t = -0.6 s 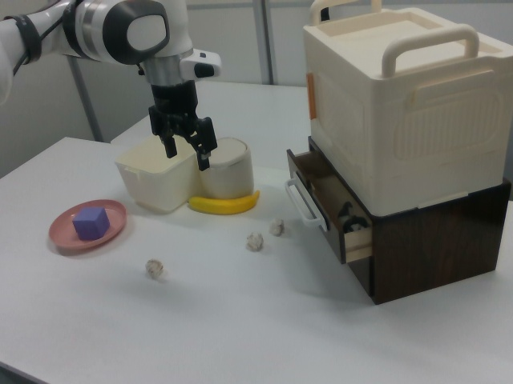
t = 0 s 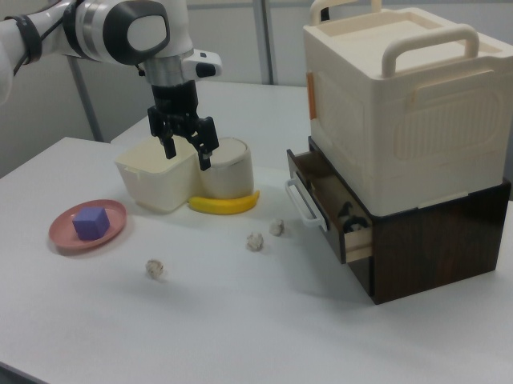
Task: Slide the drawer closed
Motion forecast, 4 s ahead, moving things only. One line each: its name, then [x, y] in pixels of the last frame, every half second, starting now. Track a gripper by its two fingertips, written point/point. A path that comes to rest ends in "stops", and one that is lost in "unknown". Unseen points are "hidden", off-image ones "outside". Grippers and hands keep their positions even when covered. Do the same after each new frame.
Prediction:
dark wooden drawer with white handle: [329, 205] [329, 205] [329, 205] [329, 205] [329, 205] [335, 202] [346, 198] stops
gripper: [206, 169]/[175, 159] [208, 170]/[175, 161] [205, 174]/[175, 163] [204, 181]/[186, 172] [241, 201]/[235, 192] [305, 217]/[301, 206] [324, 210]/[319, 199] [266, 190]/[248, 180] [217, 160]/[187, 151]

